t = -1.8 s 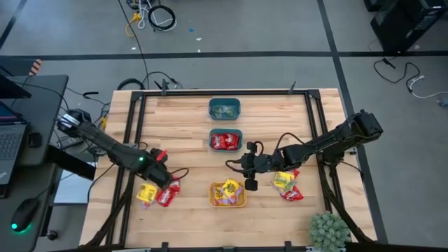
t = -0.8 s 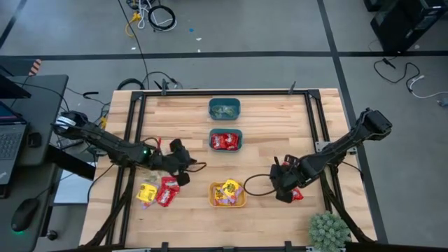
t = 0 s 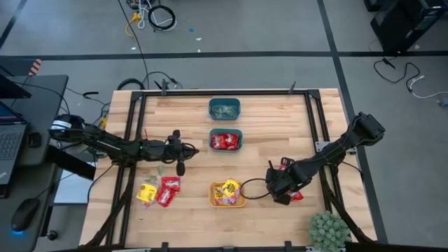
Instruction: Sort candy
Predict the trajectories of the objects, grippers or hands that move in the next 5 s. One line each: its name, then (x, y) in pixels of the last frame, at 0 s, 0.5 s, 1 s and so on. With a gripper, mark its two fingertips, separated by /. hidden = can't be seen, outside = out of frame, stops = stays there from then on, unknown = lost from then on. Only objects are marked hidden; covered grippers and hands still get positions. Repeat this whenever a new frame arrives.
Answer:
green candy in clear wrapper: hidden (288, 185) (288, 185) (288, 185) (288, 185) (288, 185) hidden hidden hidden hidden (225, 110)
robot's left gripper: (199, 151)/(199, 151) (200, 145)/(200, 145) (200, 135)/(200, 135) (199, 129)/(199, 129) stops
robot's right gripper: (279, 183)/(279, 182) (250, 158)/(250, 158) (234, 113)/(234, 113) (231, 104)/(232, 104) (234, 117)/(236, 113) (257, 165)/(257, 165) (286, 194)/(287, 187) (293, 189)/(293, 180) (280, 185)/(280, 184) (235, 129)/(235, 129) (234, 107)/(234, 107)

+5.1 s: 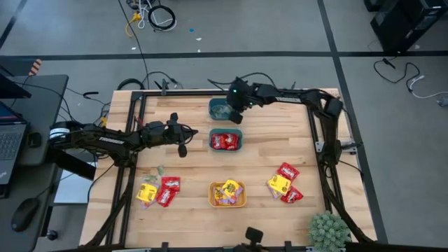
robot's right gripper: (232, 108)/(233, 107) (229, 113)/(231, 107) (231, 126)/(231, 126) (230, 178)/(230, 178) (232, 190)/(232, 190) (228, 190)/(228, 190) (231, 195)/(230, 195) (256, 185)/(257, 178) (272, 190)/(275, 183) (274, 188)/(276, 183) (274, 182)/(274, 181)

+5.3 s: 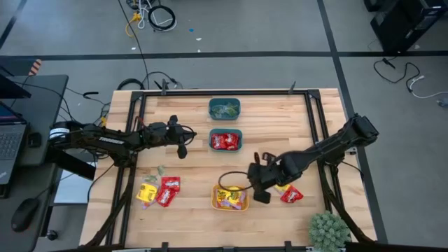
robot's right gripper: (256, 180)/(256, 180) (224, 188)/(224, 188) (225, 188)/(225, 188) (222, 200)/(222, 200) (228, 195)/(230, 189) (231, 192)/(231, 187) (226, 196)/(226, 196) (225, 197)/(225, 197) (238, 193)/(237, 187) (275, 181)/(278, 173) (277, 176)/(280, 171)

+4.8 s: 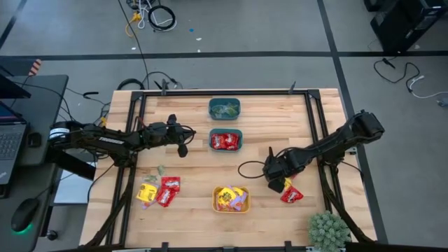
yellow candy packet: (281, 183) (274, 181) (242, 185) (237, 192) (235, 197) stops
red candy packet: (291, 168) (293, 169) (293, 169) (293, 169) (293, 169) (293, 169) (293, 169) (292, 169) (284, 168) (257, 157) (229, 142)
robot's right gripper: (276, 178)/(280, 171) (271, 175)/(272, 175) (243, 179)/(243, 179) (237, 189)/(237, 189) (236, 192)/(236, 191) (243, 192)/(245, 185) (283, 166)/(284, 165) (285, 170)/(288, 163) (282, 167)/(282, 167) (252, 155)/(252, 155) (219, 137)/(219, 137)

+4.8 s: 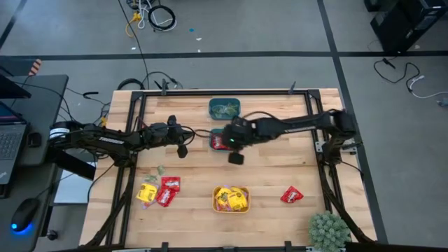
red candy packet: (232, 143) (223, 139) stops
robot's right gripper: (230, 143)/(230, 143) (214, 136)/(214, 136) (216, 144)/(216, 137) (223, 146)/(223, 144) (225, 153)/(225, 153) (262, 180)/(262, 180) (281, 205)/(282, 198) (284, 204)/(285, 198) (282, 195)/(282, 195) (288, 203)/(288, 198) (289, 203)/(288, 199)

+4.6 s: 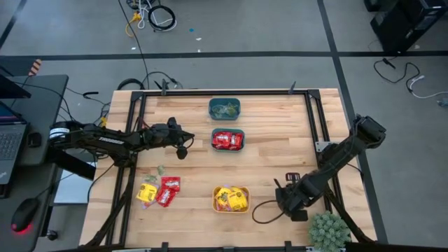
red candy packet: hidden hidden (267, 172) (254, 162) (232, 145) (223, 139) stops
robot's left gripper: (195, 135)/(195, 135) (195, 135)/(195, 135) (195, 135)/(195, 135) (195, 134)/(196, 134) (195, 134)/(195, 134) (195, 134)/(195, 134) (198, 135)/(198, 135) (200, 131)/(200, 131) (201, 137)/(201, 137) (193, 156)/(193, 156) (166, 172)/(166, 173)
robot's right gripper: (291, 204)/(290, 197) (288, 202)/(288, 201) (275, 190)/(275, 190) (245, 154)/(245, 154) (235, 142)/(235, 142) (234, 143)/(234, 136) (228, 139)/(228, 139) (228, 137)/(228, 137) (225, 135)/(225, 135) (227, 135)/(227, 134) (227, 139)/(228, 134)

